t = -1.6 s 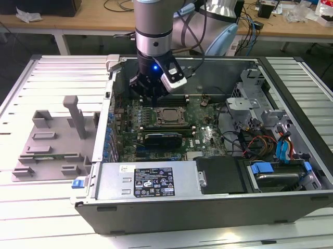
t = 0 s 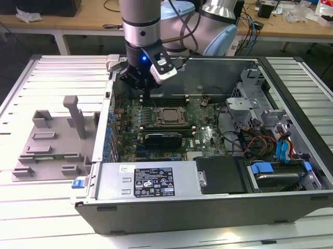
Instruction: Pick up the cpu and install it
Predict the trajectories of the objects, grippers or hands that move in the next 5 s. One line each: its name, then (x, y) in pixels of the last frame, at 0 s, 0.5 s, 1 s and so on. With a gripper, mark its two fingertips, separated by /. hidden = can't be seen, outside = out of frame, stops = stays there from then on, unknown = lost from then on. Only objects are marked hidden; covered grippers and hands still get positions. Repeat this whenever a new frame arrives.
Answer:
metal CPU socket locking lever: (154, 103) (154, 103) (154, 103) (154, 103) (154, 103) (154, 103) (157, 102) (161, 102) (166, 103) stops
gripper: (150, 99)/(150, 99) (145, 97)/(145, 97) (144, 96)/(144, 96) (144, 96)/(144, 96) (144, 94)/(144, 94) (146, 95)/(146, 95) (154, 95)/(154, 95) (161, 95)/(161, 95) (161, 96)/(161, 96) (163, 98)/(162, 98) (163, 100)/(163, 100)

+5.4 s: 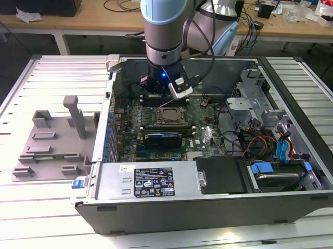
gripper: (165, 100)/(165, 100) (169, 102)/(169, 102) (169, 101)/(169, 101) (169, 101)/(169, 101) (170, 102)/(170, 102) (170, 101)/(170, 101) (171, 103)/(171, 103) stops

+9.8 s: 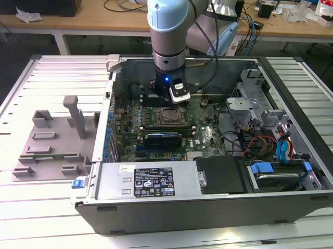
gripper: (172, 105)/(172, 105) (172, 104)/(172, 104) (172, 104)/(172, 104) (172, 105)/(172, 105) (172, 107)/(172, 107) (172, 106)/(172, 106) (173, 103)/(172, 103) (173, 106)/(173, 106) (174, 112)/(174, 112) (174, 115)/(174, 115) (174, 115)/(174, 115)

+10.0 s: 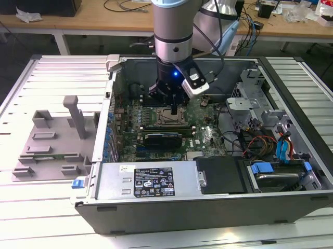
gripper: (174, 113)/(174, 113) (175, 116)/(174, 116) (173, 118)/(172, 118) (170, 120)/(170, 120) (168, 121)/(168, 121) (167, 121)/(167, 121) (164, 123)/(163, 123) (159, 124)/(159, 124) stops

